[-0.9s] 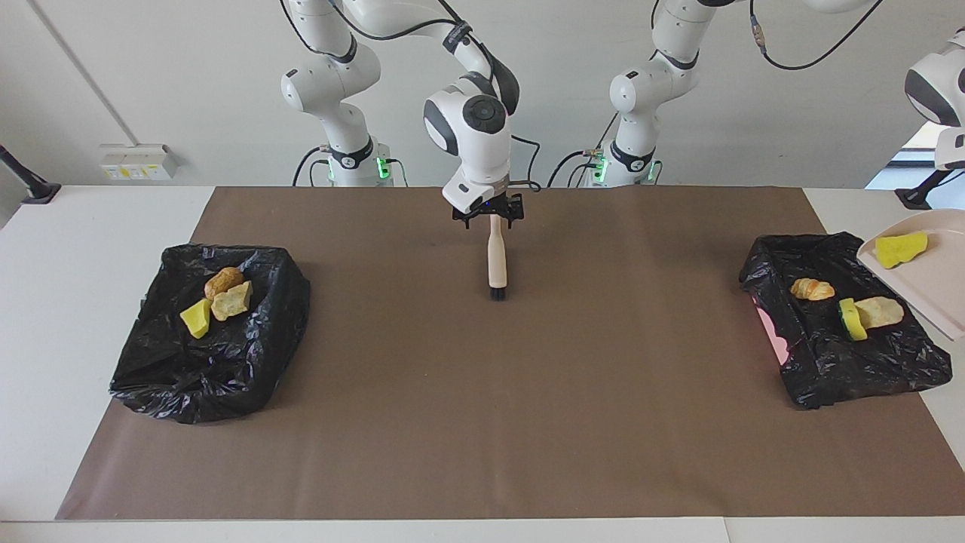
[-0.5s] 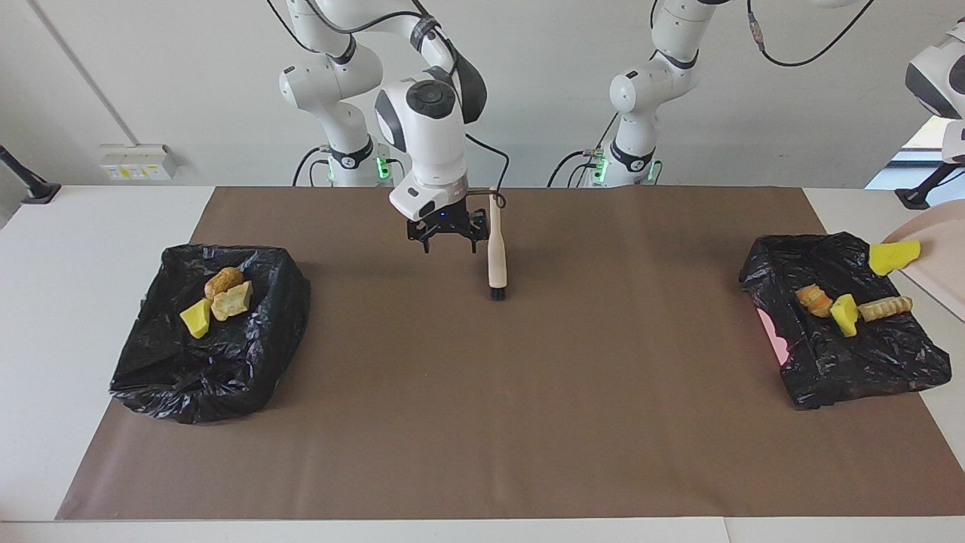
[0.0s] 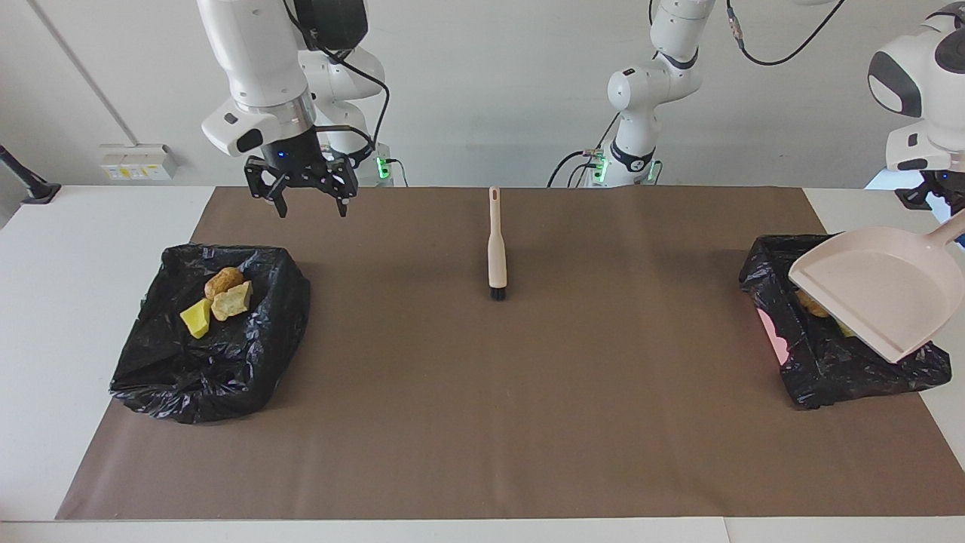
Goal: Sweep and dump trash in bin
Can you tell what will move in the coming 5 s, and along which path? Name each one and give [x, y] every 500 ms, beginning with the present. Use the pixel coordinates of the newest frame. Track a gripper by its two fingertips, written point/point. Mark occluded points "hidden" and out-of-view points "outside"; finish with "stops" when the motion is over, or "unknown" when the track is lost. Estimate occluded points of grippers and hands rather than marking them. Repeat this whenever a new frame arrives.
pink dustpan: [884, 287] [828, 303] [638, 358] [553, 391] [501, 412] stops
robot's left gripper: [960, 214]/outside [796, 257]/[814, 266] [653, 281]/[670, 287] [548, 315]/[563, 317] [499, 340]/[513, 341] [493, 337]/[526, 340] [563, 292]/[614, 297] [667, 210]/[724, 218] [704, 180]/[762, 186] [733, 181]/[793, 187] [730, 178]/[788, 184]
robot's right gripper: [287, 214]/[342, 214] [228, 171]/[284, 174] [232, 174]/[287, 177] [211, 176]/[266, 177] [213, 175]/[269, 172] [232, 172]/[287, 172] [221, 171]/[275, 173] [224, 171]/[278, 173] [224, 171]/[278, 173] [211, 170]/[264, 174] [220, 171]/[275, 173]

